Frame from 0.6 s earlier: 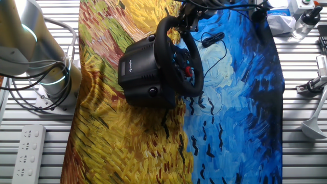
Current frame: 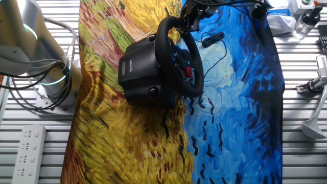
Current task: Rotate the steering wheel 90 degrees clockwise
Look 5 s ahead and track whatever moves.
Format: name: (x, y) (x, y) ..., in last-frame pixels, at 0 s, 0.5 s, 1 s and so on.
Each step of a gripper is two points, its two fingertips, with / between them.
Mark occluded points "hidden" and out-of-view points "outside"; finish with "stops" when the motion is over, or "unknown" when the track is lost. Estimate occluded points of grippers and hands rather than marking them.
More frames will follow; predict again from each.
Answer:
black robot gripper: (182, 33)/(177, 27) (182, 33)/(178, 27) (182, 33)/(179, 28) (182, 34)/(179, 28) (182, 34)/(179, 28) (182, 34)/(179, 29) (182, 35)/(180, 28) (181, 37)/(182, 28) (182, 36)/(181, 25) (181, 27)/(179, 14) (179, 13)/(177, 5)

